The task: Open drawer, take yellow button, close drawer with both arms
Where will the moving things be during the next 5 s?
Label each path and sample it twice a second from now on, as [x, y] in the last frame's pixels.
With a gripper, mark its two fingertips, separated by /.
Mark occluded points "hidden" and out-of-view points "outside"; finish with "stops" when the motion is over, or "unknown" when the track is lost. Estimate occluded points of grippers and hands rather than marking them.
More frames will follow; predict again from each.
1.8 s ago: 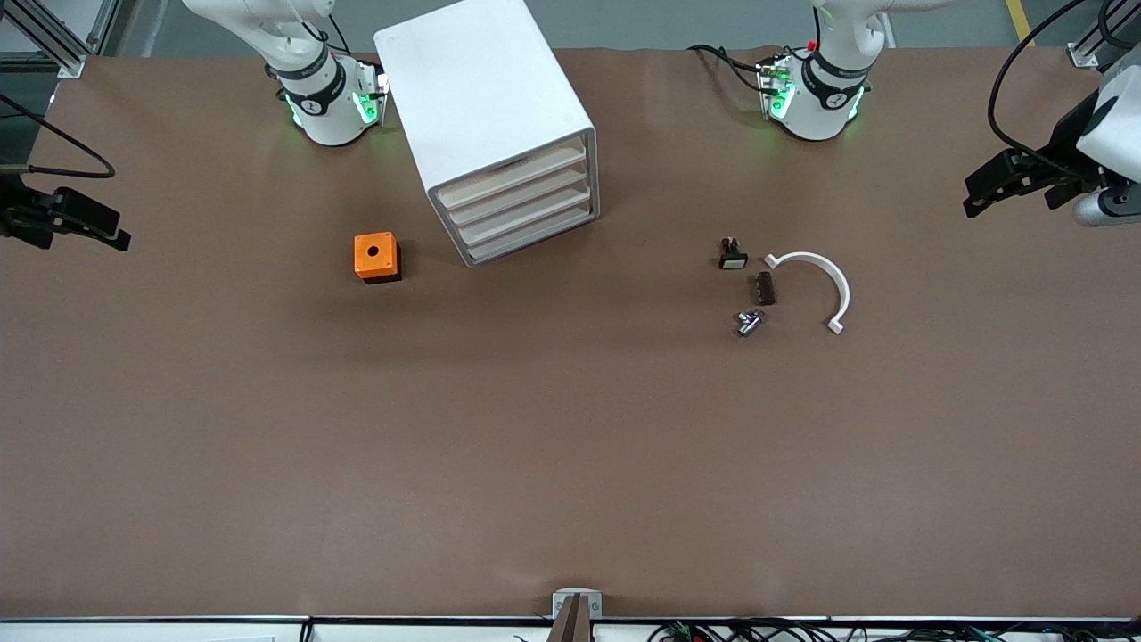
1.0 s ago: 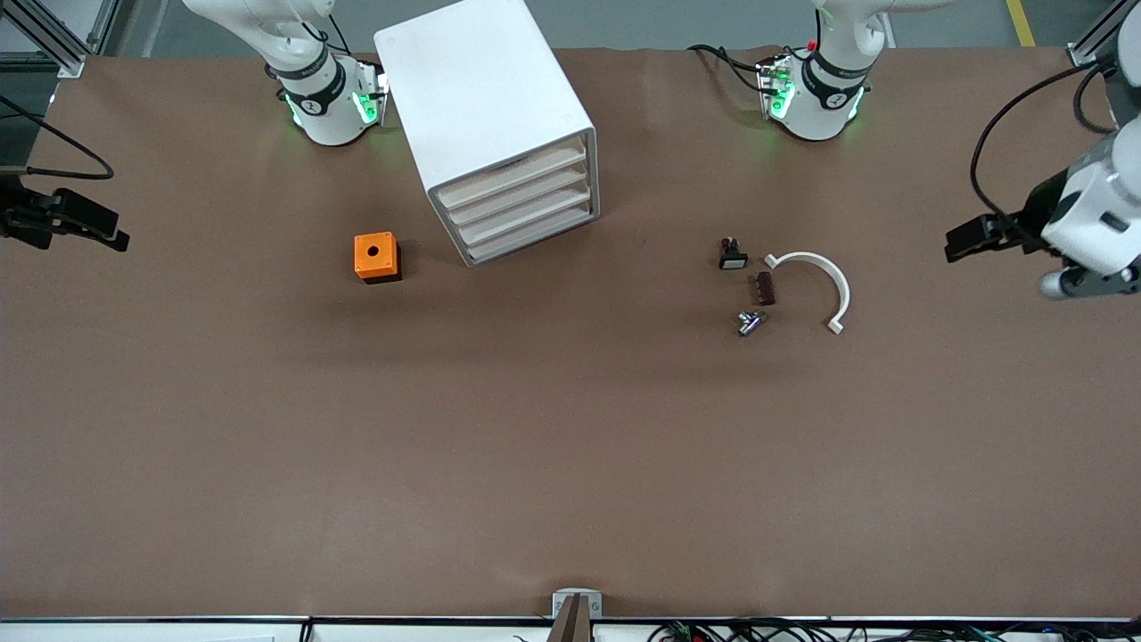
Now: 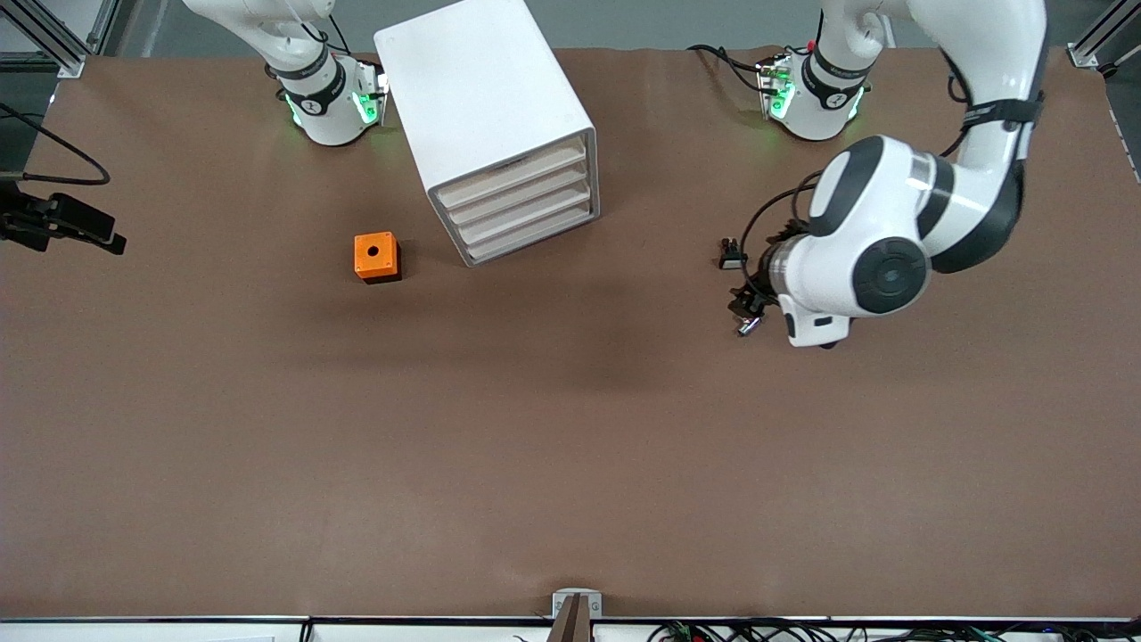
white top drawer: [483, 102] [483, 102] [483, 102] [483, 102] [483, 102] [483, 102] [507, 149] [525, 189] [531, 205] stops
robot's left gripper: [737, 290]/[769, 243] [666, 272]/[671, 220] [610, 256]/[607, 211] [548, 207]/[546, 180] [537, 193]/[534, 167] [529, 175]/[526, 158] [537, 183]/[535, 179] [573, 244]/[573, 241] [588, 274]/[583, 256] [651, 314]/[641, 270] [706, 333]/[703, 276]
robot's right gripper: [49, 244]/[120, 247] [53, 247]/[123, 250] [51, 247]/[122, 250] [41, 244]/[114, 247] [43, 244]/[116, 247] [64, 246]/[135, 250] [157, 237]/[226, 250] [330, 191]/[384, 228] [456, 227]/[495, 270] [497, 250]/[532, 291] [522, 232]/[550, 278]

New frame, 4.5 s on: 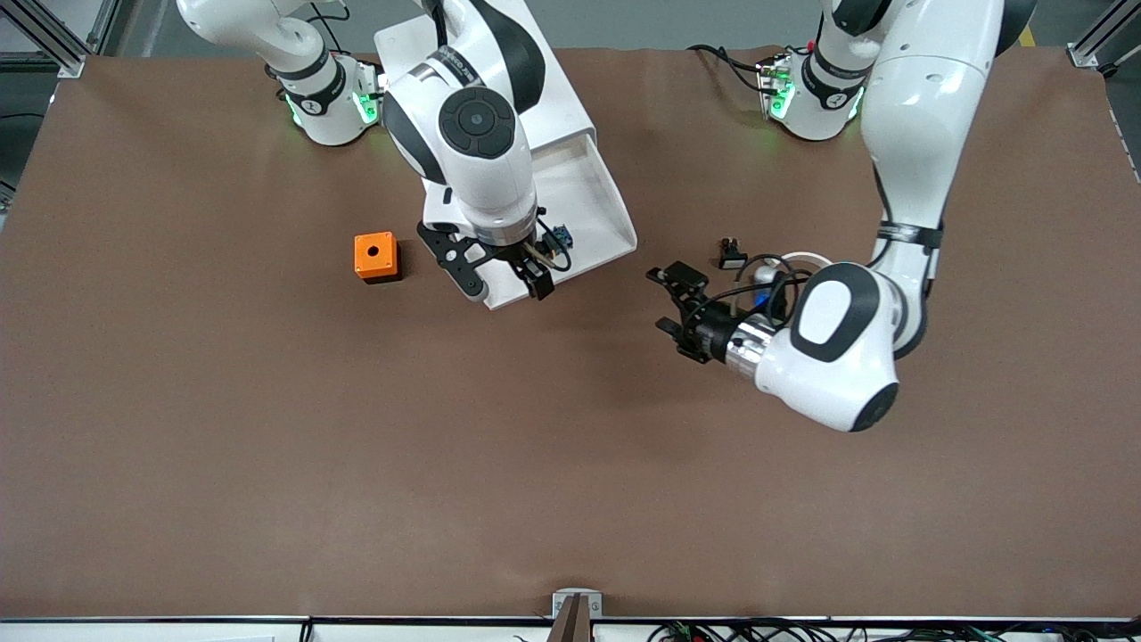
white top drawer: [531, 207] [531, 207] [531, 207] [531, 207] [531, 207] [531, 207] [522, 194] [505, 158] [496, 133] [490, 119] [485, 105]
yellow push button with black and blue body: [549, 244] [549, 244] [549, 244] [549, 244] [549, 244] [546, 241] [450, 240] [270, 271] [196, 310] [186, 347] [176, 384]
robot's left gripper: [659, 318]/[650, 273] [709, 333]/[709, 274] [725, 324]/[750, 266] [667, 332]/[700, 285] [634, 323]/[668, 282] [614, 283]/[652, 250] [596, 270]/[636, 240] [565, 232]/[608, 208] [547, 200]/[591, 179] [542, 188]/[586, 169] [599, 257]/[640, 228]
robot's right gripper: [499, 249]/[534, 291] [523, 231]/[551, 277] [526, 226]/[554, 272] [532, 222]/[561, 266] [539, 233]/[558, 262] [539, 236]/[552, 256] [470, 224]/[488, 244] [267, 262]/[294, 272] [115, 318]/[144, 322] [127, 373]/[153, 371] [152, 386]/[176, 383]

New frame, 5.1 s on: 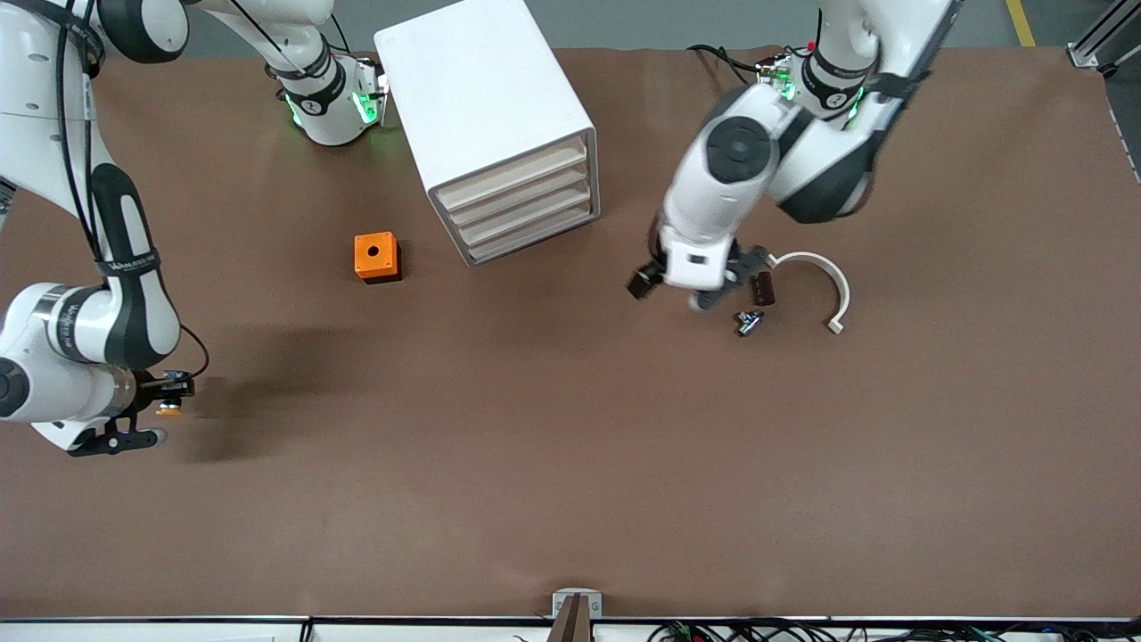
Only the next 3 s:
robot's left gripper: [640, 289]/[680, 257] [847, 333]/[890, 295] [987, 287]/[1044, 254] [1044, 209]/[1118, 189] [994, 169]/[1070, 159] [977, 171]/[1054, 163] [981, 174]/[1059, 166]
robot's right gripper: [162, 392]/[185, 389] [177, 390]/[199, 388] [179, 397]/[201, 395] [163, 399]/[207, 394] [131, 373]/[186, 368] [121, 332]/[183, 334] [102, 273]/[170, 276]

